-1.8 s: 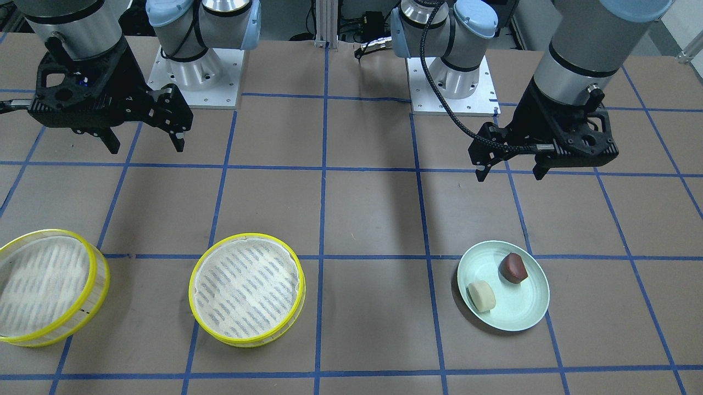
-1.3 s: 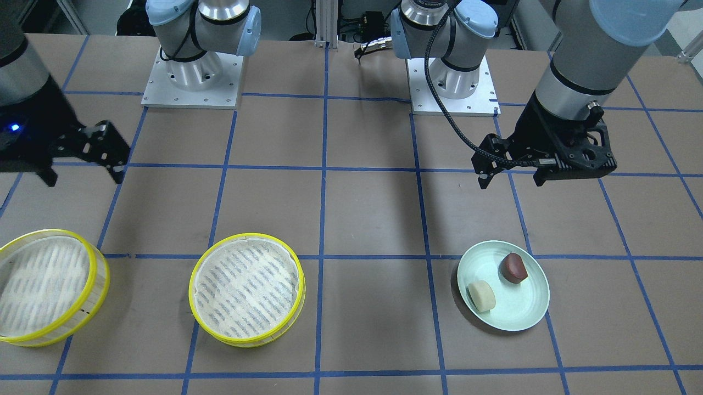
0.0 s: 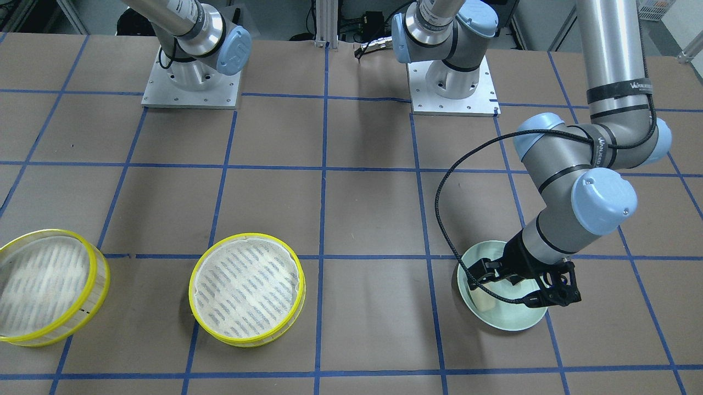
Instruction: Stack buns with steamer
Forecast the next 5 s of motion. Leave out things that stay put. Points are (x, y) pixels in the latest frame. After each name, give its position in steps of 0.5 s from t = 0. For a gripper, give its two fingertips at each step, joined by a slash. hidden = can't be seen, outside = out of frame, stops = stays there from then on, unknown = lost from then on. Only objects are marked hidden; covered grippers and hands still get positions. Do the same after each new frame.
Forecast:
white bun: (482, 295) hidden hidden hidden hidden (328, 288) (290, 268) hidden hidden hidden hidden
yellow-rimmed steamer tray: (46, 287) (47, 284) (48, 280) (49, 276) (50, 269) (55, 263) (63, 259) (74, 255) (88, 253) (134, 258) (179, 263)
robot's left gripper: (510, 280)/(472, 285) (500, 290)/(464, 295) (493, 293)/(473, 296) (482, 299)/(479, 300) (409, 301)/(406, 302) (316, 288)/(314, 289) (284, 278)/(281, 278) (281, 271)/(266, 274) (293, 264)/(256, 274) (295, 263)/(257, 273) (395, 280)/(356, 287)
robot's right gripper: outside (2, 281)/outside (1, 283)/outside outside outside outside (4, 264)/outside (15, 261)/(10, 261) (31, 255)/(26, 255) (49, 253)/(44, 253) (107, 254)/(102, 254)

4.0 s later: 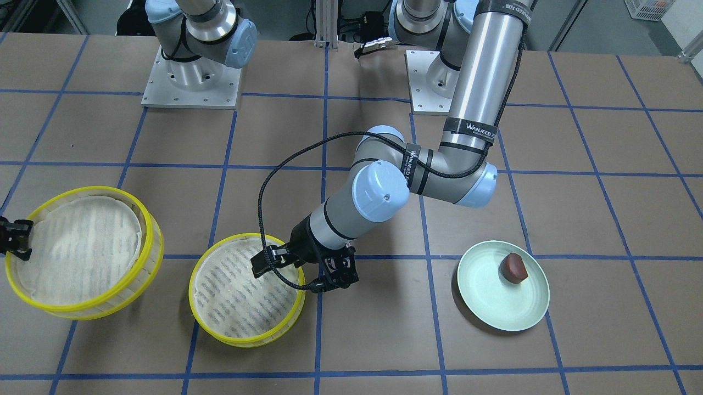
brown bun: (513, 268) (513, 268) (513, 268) (513, 268) (513, 268) (513, 268) (512, 268) (498, 269) (473, 269) (448, 269) (401, 265)
yellow-rimmed steamer tray: (85, 252) (130, 257) (175, 262) (215, 268) (227, 275) (238, 281) stops
robot's left gripper: (293, 265)/(256, 274) (292, 263)/(255, 272) (384, 279)/(345, 286) (515, 276)/(474, 281) (541, 267)/(503, 270) (530, 272)/(495, 275) (518, 273)/(498, 275) (513, 278)/(509, 278) (517, 284)/(512, 285) (471, 281)/(468, 283) (377, 277)/(374, 280)
robot's right gripper: (29, 256)/(24, 256) (47, 253)/(42, 253) (100, 254)/(95, 254) (164, 266)/(159, 266) (188, 279)/(184, 279) (189, 280)/(184, 280) (192, 276)/(187, 276) (193, 273)/(189, 273) (194, 272)/(189, 271) (189, 251)/(149, 249) (167, 172)/(106, 169)

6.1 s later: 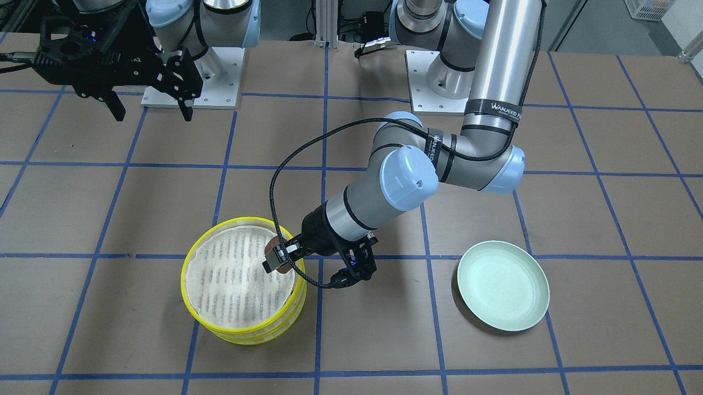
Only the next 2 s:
robot's left gripper: (282, 262)/(266, 269) (291, 254)/(256, 270) (312, 258)/(274, 271) (415, 249)/(374, 261) (514, 210)/(468, 216)

